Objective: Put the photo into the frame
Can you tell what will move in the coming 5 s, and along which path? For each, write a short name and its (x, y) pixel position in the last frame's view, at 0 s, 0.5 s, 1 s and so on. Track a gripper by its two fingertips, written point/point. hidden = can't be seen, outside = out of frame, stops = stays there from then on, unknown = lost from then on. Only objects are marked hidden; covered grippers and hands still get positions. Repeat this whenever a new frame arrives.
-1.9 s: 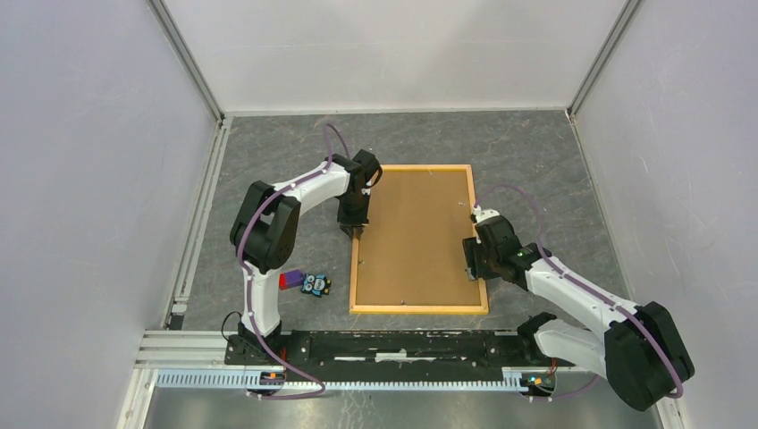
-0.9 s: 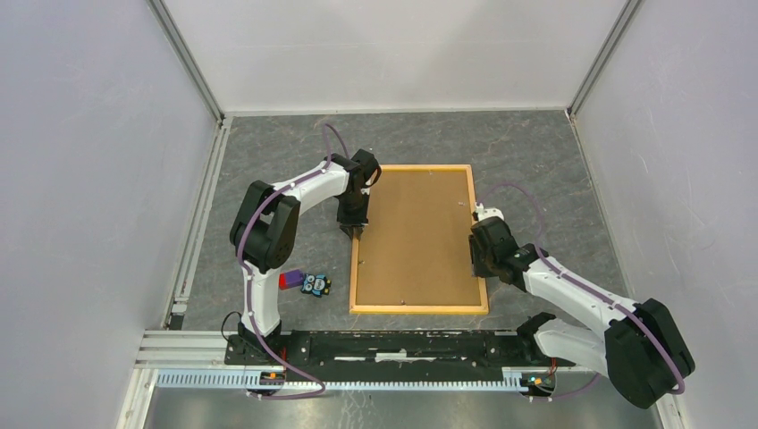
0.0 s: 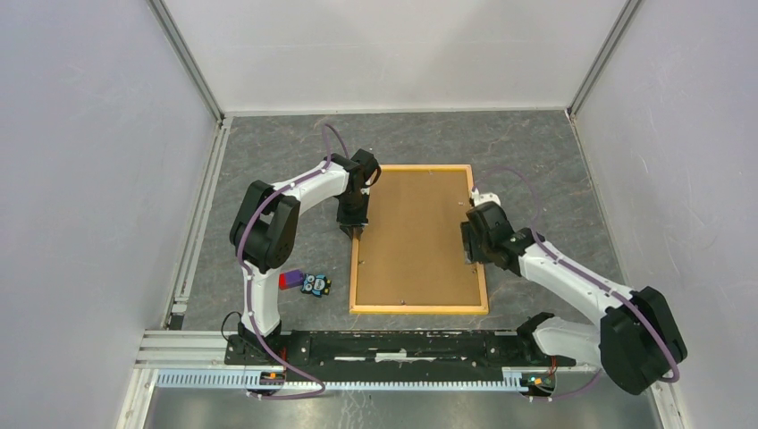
yellow wooden picture frame with photo: (417, 236) (417, 236) (417, 236) (417, 236) (417, 236) (417, 236) (422, 235) (439, 235) (450, 235) stops
robot's left gripper: (355, 238)/(359, 239) (355, 238)/(359, 239) (355, 238)/(359, 239) (355, 238)/(359, 239) (355, 238)/(359, 239) (355, 238)/(359, 239) (356, 238)/(361, 239) (375, 244)/(379, 242) (386, 247)/(400, 237) (350, 201)/(367, 190) (340, 197)/(358, 186)
robot's right gripper: (470, 254)/(491, 251) (468, 215)/(490, 212) (464, 209)/(484, 207) (464, 201)/(480, 199) (467, 200)/(477, 199) (470, 200)/(476, 200) (467, 190)/(480, 189) (437, 212)/(458, 206) (408, 260)/(432, 247) (394, 289)/(414, 280) (395, 293)/(409, 288)

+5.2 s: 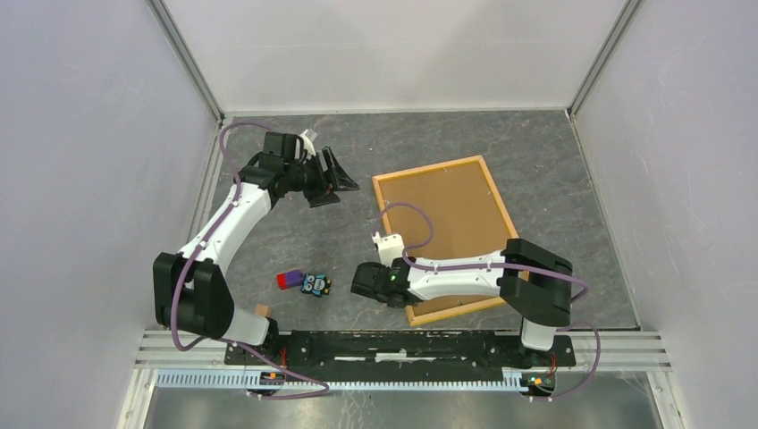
yellow wooden picture frame with photo: (450, 235) (454, 228) (455, 218) (436, 206) (402, 196) (388, 195) (386, 196) (386, 188) (421, 157) (478, 144) (503, 161)
robot's left gripper: (340, 198)/(357, 187) (352, 236)/(367, 221) (403, 241)/(411, 230) (399, 229)/(403, 224) (356, 215)/(359, 210) (352, 220)/(355, 214) (351, 219)/(355, 213) (340, 208)/(357, 188) (299, 173)/(319, 163) (309, 190)/(331, 176) (326, 195)/(346, 183)
robot's right gripper: (404, 289)/(410, 288) (409, 279)/(411, 278) (414, 267)/(417, 267) (406, 265)/(434, 247) (387, 290)/(403, 257) (380, 267)/(396, 243) (389, 255)/(394, 248) (392, 240)/(396, 235) (425, 193)/(432, 188) (528, 156)/(536, 157) (549, 202)/(556, 208)

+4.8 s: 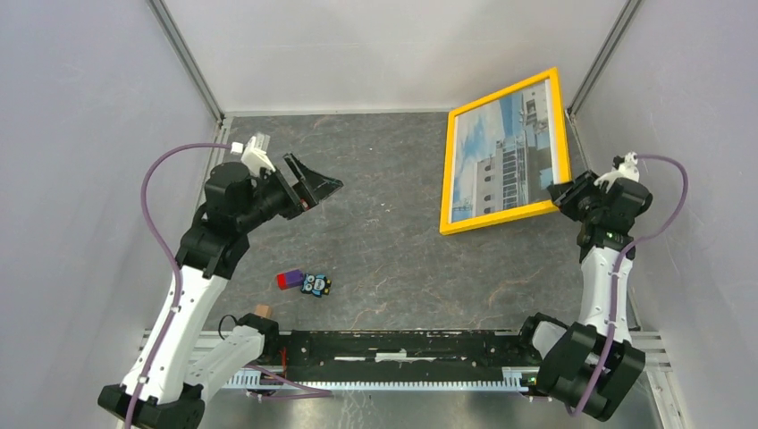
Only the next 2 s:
yellow wooden picture frame with photo: (503, 154) (502, 167) (500, 175) stops
robot's left gripper: (319, 194)/(340, 181) (330, 200)/(350, 189) (330, 204)/(352, 194) (318, 179)/(343, 172) (289, 156)/(312, 158)
robot's right gripper: (551, 189)/(558, 193) (548, 210)/(555, 217) (552, 231)/(577, 247) (495, 168)/(532, 167) (530, 157)/(575, 142)

